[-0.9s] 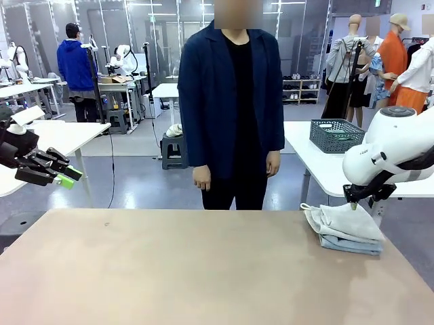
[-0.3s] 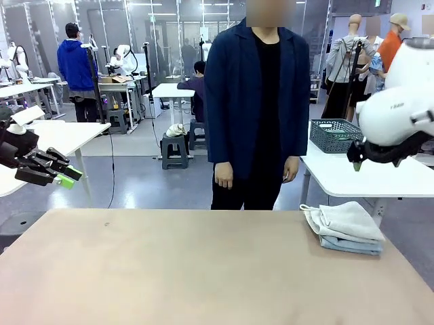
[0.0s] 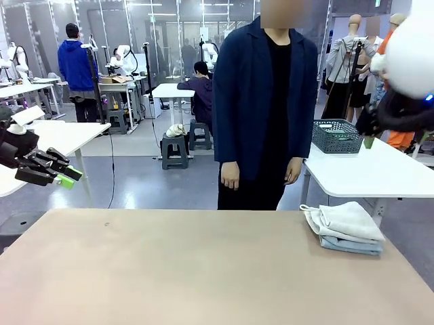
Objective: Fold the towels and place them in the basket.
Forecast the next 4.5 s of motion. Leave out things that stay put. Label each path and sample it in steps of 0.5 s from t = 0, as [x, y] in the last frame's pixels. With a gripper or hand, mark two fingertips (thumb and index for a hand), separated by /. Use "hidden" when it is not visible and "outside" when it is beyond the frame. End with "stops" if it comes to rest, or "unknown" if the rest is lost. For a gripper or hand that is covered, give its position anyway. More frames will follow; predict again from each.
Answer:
folded white towel: [344, 222] [344, 222] [344, 222] [344, 222] [347, 222] [355, 190] [342, 143] [334, 122] [339, 128] [339, 132]
folded light blue towel: [350, 240] [350, 240] [350, 240] [350, 240] [350, 240] [357, 202] [344, 150] [335, 127] [341, 134] [340, 137]
hand on the left: [237, 185]/[236, 190] [243, 187]/[242, 192] [259, 198]/[259, 204] [299, 193]/[297, 205] [333, 211]/[320, 230] [347, 183]/[339, 199] [347, 141]/[343, 150] [323, 143]/[319, 149] [274, 174]/[275, 179] [266, 186]/[271, 189]
hand on the right: [285, 180]/[285, 184] [287, 181]/[286, 186] [293, 183]/[291, 187] [292, 182]/[290, 187] outside outside [319, 111]/[322, 118] [330, 115]/[329, 122] [339, 123]/[337, 130] [329, 120]/[331, 120]
robot's right gripper: [411, 145]/[367, 147] outside/[389, 135] stops

